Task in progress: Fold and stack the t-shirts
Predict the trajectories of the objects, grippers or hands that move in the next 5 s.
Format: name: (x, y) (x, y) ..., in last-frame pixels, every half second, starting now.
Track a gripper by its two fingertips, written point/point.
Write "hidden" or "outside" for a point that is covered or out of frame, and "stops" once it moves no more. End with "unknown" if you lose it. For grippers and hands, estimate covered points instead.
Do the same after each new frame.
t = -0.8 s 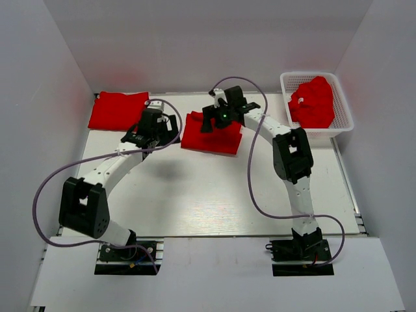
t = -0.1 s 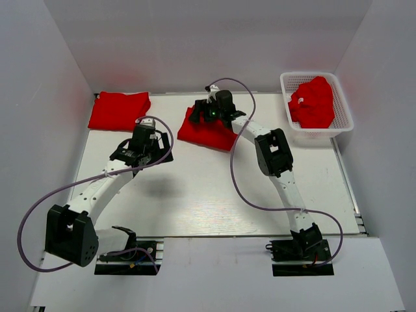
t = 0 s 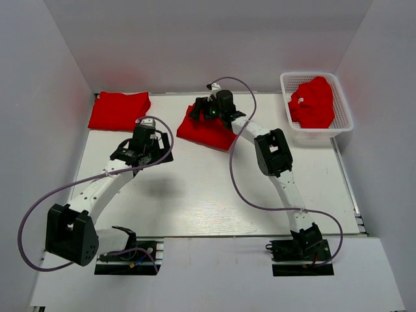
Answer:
folded red t-shirt: (209, 127) (209, 127) (209, 127) (209, 127) (209, 127) (209, 127) (208, 127) (207, 130) (199, 127) (177, 111) (155, 104)
robot's left gripper: (150, 160)/(171, 156) (152, 162)/(172, 159) (152, 159)/(173, 155) (159, 138)/(179, 136) (174, 109)/(191, 110) (177, 119)/(193, 122) (178, 121)/(192, 125) (190, 127)/(190, 127) (186, 117)/(186, 117) (168, 94)/(168, 94) (148, 89)/(148, 89)
robot's right gripper: (189, 114)/(202, 112) (189, 103)/(201, 100) (193, 109)/(205, 107) (200, 88)/(214, 83) (229, 103)/(248, 100) (238, 115)/(258, 113) (239, 116)/(258, 115) (241, 121)/(261, 120) (256, 124)/(277, 125) (268, 126)/(290, 129) (267, 127)/(289, 131)

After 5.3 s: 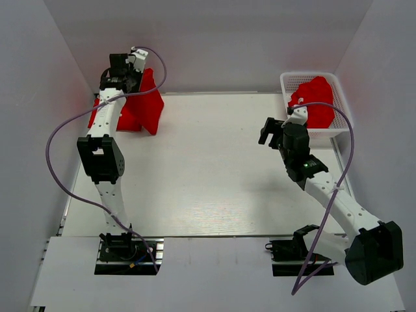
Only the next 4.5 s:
folded red t-shirt: (144, 102) (141, 99) (134, 97) (129, 97) (127, 103) (124, 105) (122, 108) stops
robot's left gripper: (138, 87)/(138, 87) (133, 83)/(133, 83) (122, 80)/(122, 80) (109, 78)/(109, 78) (108, 90)/(108, 90) (100, 96)/(100, 96) (87, 102)/(105, 101) (87, 102)/(107, 100) (126, 117)/(146, 113) (183, 156)/(204, 158)
robot's right gripper: (263, 129)/(284, 132) (258, 130)/(279, 133) (257, 129)/(277, 132) (252, 128)/(272, 131) (249, 127)/(269, 130) (247, 127)/(266, 130) (245, 128)/(264, 130) (243, 128)/(262, 130) (246, 135)/(265, 137) (252, 161)/(271, 163)

